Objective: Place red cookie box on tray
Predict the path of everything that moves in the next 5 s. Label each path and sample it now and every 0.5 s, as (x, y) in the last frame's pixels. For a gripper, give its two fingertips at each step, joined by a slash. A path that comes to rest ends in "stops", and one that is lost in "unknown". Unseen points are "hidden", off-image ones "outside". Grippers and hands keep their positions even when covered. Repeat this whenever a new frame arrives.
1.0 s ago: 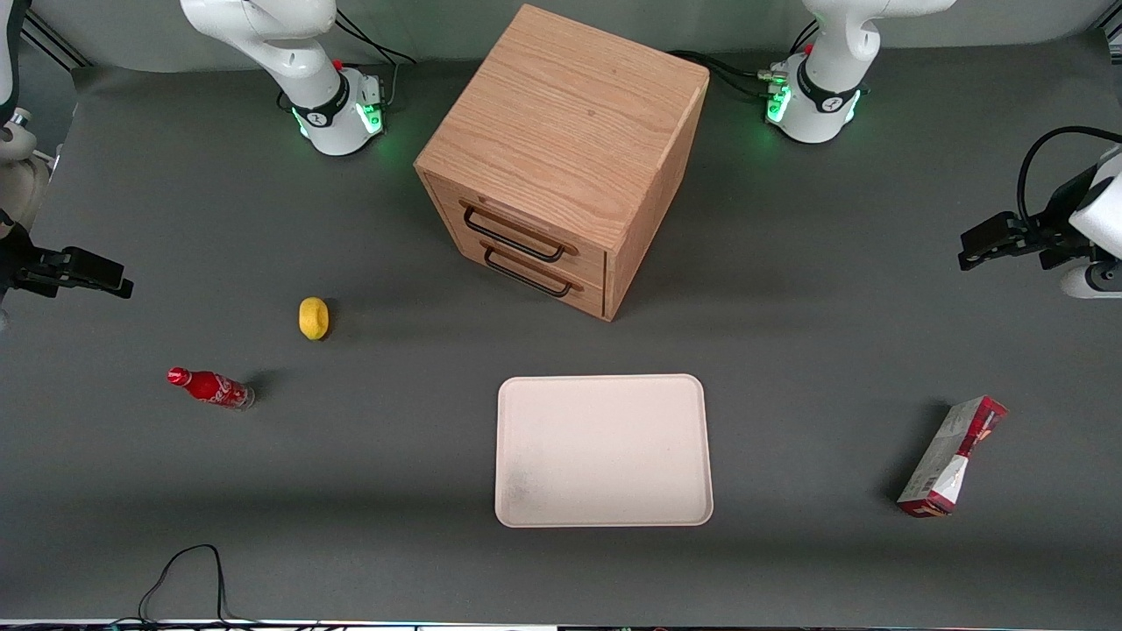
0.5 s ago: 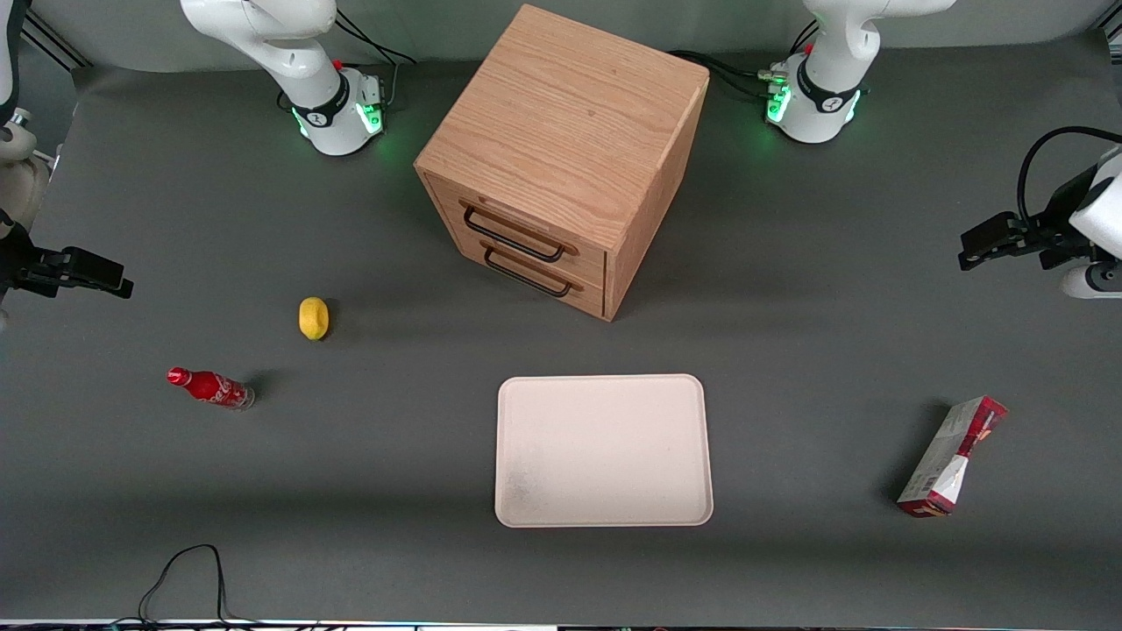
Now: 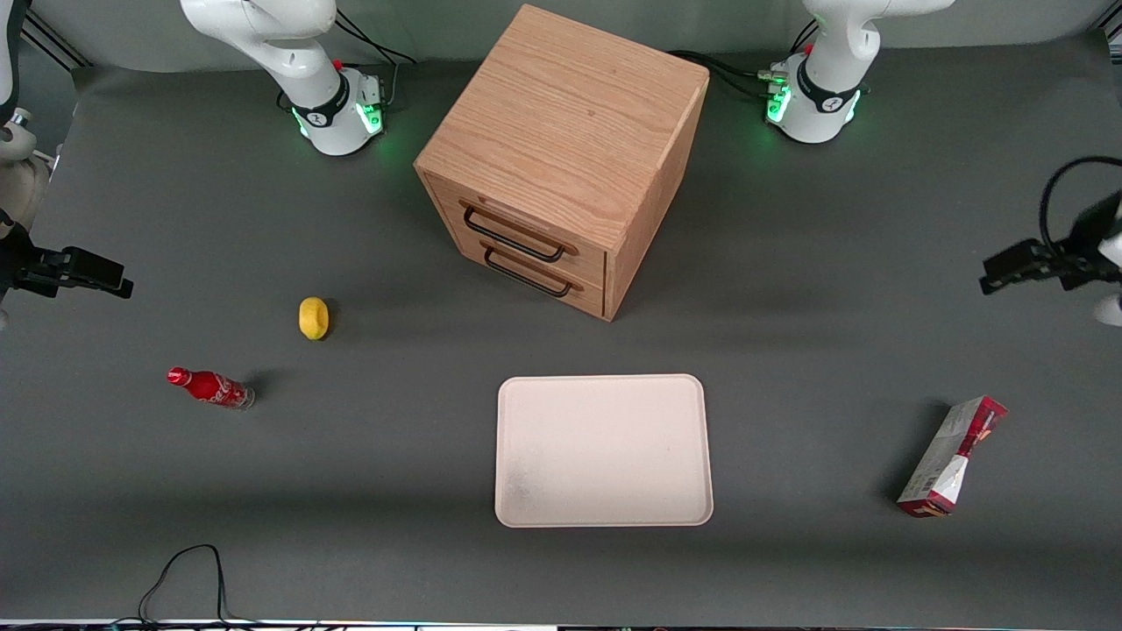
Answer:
red and white cookie box: (952, 456) (952, 456) (952, 456) (952, 456) (952, 456) (952, 456) (952, 456) (952, 456) (950, 453) (1018, 436) (1093, 404)
gripper: (987, 291)/(1061, 287) (1091, 371)/outside (1080, 405)/outside (1076, 398)/outside (1034, 397)/(1097, 443) (970, 416)/(1020, 457) (951, 424)/(998, 462) (948, 443)/(964, 456) (959, 450)/(960, 451) (1040, 427)/(1041, 428) outside

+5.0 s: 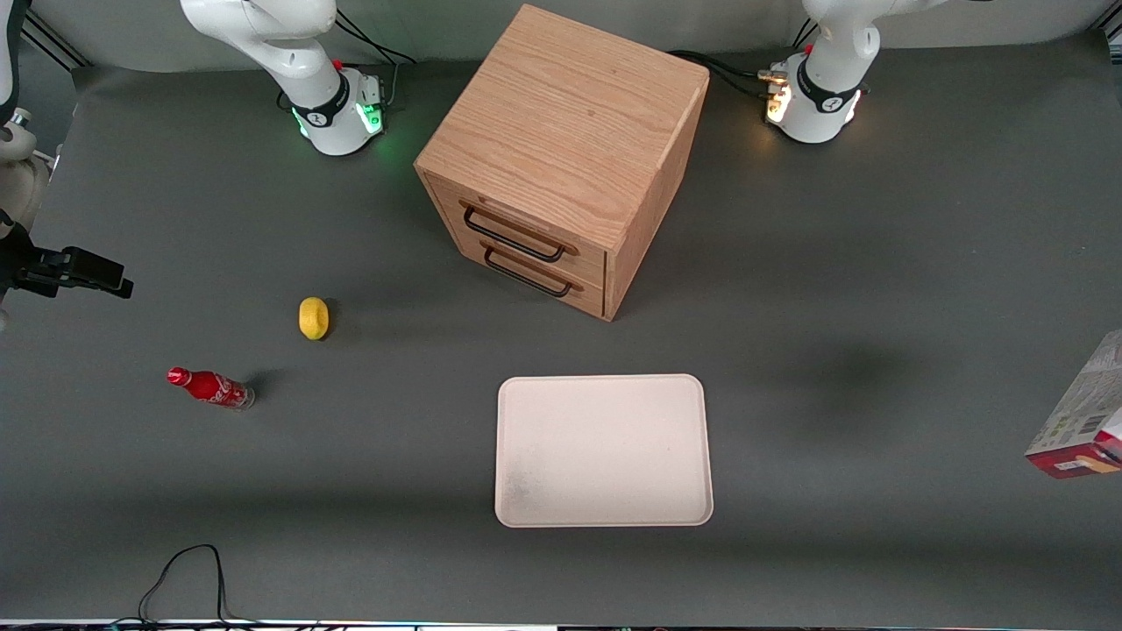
red and white cookie box: (1097, 405) (998, 387) (802, 373) (705, 372) (692, 417) (691, 426) (689, 434) stops
gripper: outside (999, 377)/(1001, 378) (797, 360)/(798, 360) (702, 361)/(703, 361) (689, 412)/(691, 412) (690, 428)/(691, 428) (684, 430)/(691, 430) (668, 440)/(717, 436) (724, 396)/(789, 387) (793, 316)/(868, 302) (906, 311)/(980, 300)

